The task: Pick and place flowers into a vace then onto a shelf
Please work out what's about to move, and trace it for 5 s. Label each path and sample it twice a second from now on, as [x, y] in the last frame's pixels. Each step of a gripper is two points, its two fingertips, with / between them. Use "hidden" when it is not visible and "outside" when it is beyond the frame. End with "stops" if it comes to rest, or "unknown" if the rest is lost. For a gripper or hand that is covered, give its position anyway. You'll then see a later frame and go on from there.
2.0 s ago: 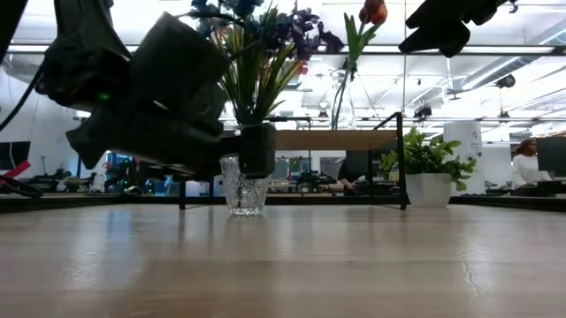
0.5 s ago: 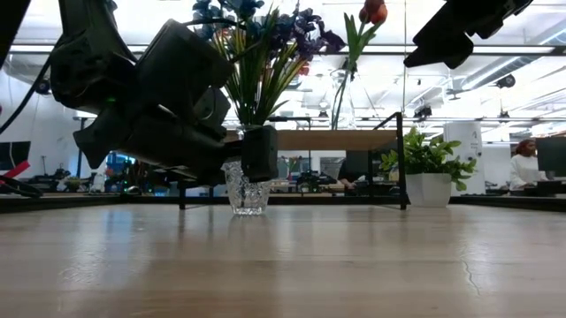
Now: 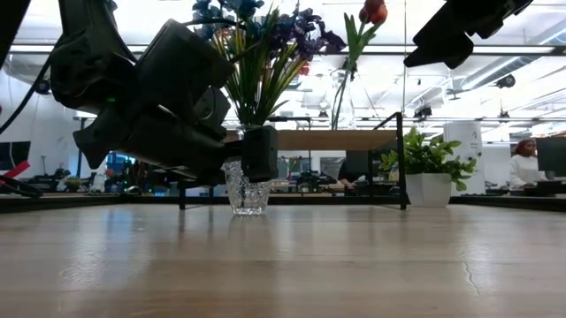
textured glass vase: [249, 170] [251, 170] [252, 170] [251, 171] [252, 171] [258, 169] [265, 158] [266, 127] [257, 72] [256, 61] [253, 78]
blue, purple and red flower bouquet: [260, 72] [262, 72] [263, 73] [262, 73] [260, 73] [265, 73] [269, 61] [267, 36] [258, 5] [258, 2] [256, 14]
robot's left gripper: [228, 176]/[272, 173] [232, 178]/[276, 173] [233, 172]/[276, 166] [230, 174]/[274, 172] [237, 176]/[270, 174] [239, 176]/[271, 174] [253, 164]/[286, 163] [256, 136]/[290, 131] [245, 82]/[277, 76] [240, 68]/[272, 62] [235, 78]/[264, 75]
robot's right gripper: [414, 46]/[406, 65] [414, 45]/[405, 64] [415, 44]/[406, 64] [415, 44]/[406, 64] [415, 45]/[406, 64] [417, 49]/[407, 67] [417, 50]/[407, 68] [417, 50]/[407, 68] [415, 52]/[406, 69] [423, 81]/[415, 95] [416, 82]/[410, 95]

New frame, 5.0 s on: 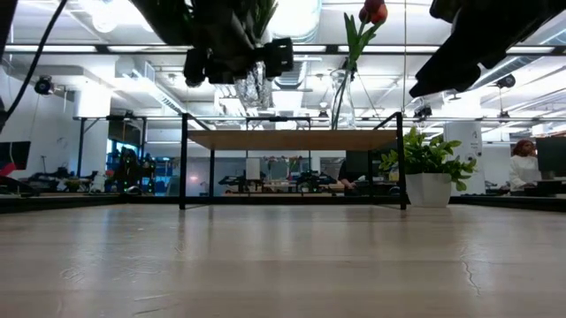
textured glass vase: [253, 78] [258, 94] [262, 103] [263, 106] stops
blue, purple and red flower bouquet: [256, 14] [259, 31] [258, 40] [260, 43] [263, 44] [267, 45] stops
robot's left gripper: [235, 78]/[264, 75] [242, 95]/[268, 92] [248, 107]/[274, 103] [249, 108]/[274, 104] [249, 112]/[275, 108] [250, 111]/[276, 108] [250, 112]/[276, 109] [250, 113]/[276, 110] [251, 115]/[279, 114] [249, 114]/[280, 112] [248, 114]/[282, 110]

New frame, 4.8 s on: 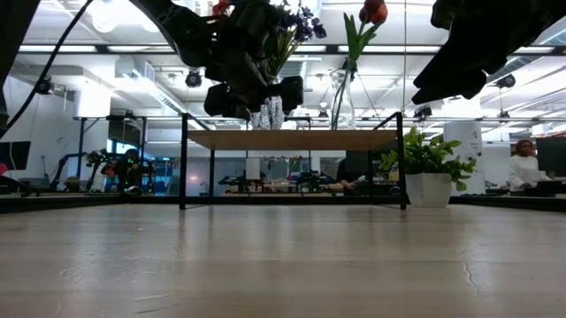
robot's left gripper: [248, 114]/[282, 111] [249, 112]/[284, 108] [254, 102]/[289, 99] [256, 100]/[291, 96] [256, 95]/[291, 90] [256, 89]/[291, 84] [258, 89]/[293, 84] [254, 90]/[289, 86] [250, 84]/[285, 82] [247, 77]/[282, 74] [245, 74]/[281, 72]

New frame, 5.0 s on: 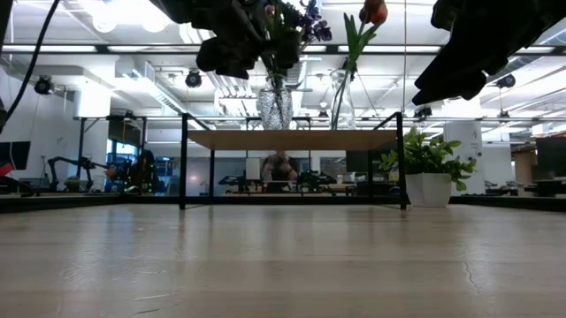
robot's left gripper: [245, 74]/[281, 72] [238, 60]/[274, 60] [233, 53]/[269, 57] [228, 46]/[265, 52] [217, 19]/[257, 29] outside outside outside outside outside outside
robot's right gripper: [415, 88]/[413, 103] [415, 89]/[413, 103] [415, 88]/[413, 102] [415, 88]/[413, 102] [415, 88]/[413, 102] [413, 85]/[410, 99] [410, 79]/[406, 93] [398, 55]/[393, 71] outside outside outside

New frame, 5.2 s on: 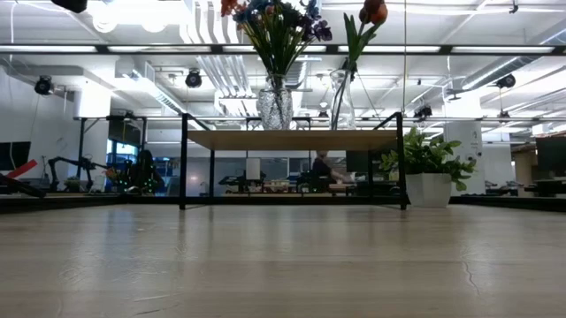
robot's left gripper: outside outside outside [137, 6]/outside [139, 37]/outside [143, 49]/[99, 16] [144, 50]/[101, 14] [142, 38]/outside stops
robot's right gripper: outside outside outside outside outside outside outside outside outside [468, 1]/[445, 21] [477, 23]/[451, 40]

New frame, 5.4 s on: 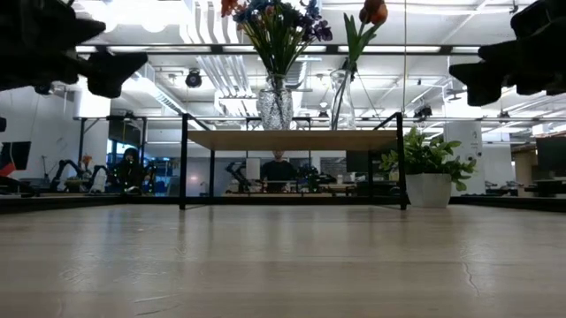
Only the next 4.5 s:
robot's left gripper: [145, 65]/[106, 39] [147, 86]/[112, 75] [147, 90]/[113, 80] stops

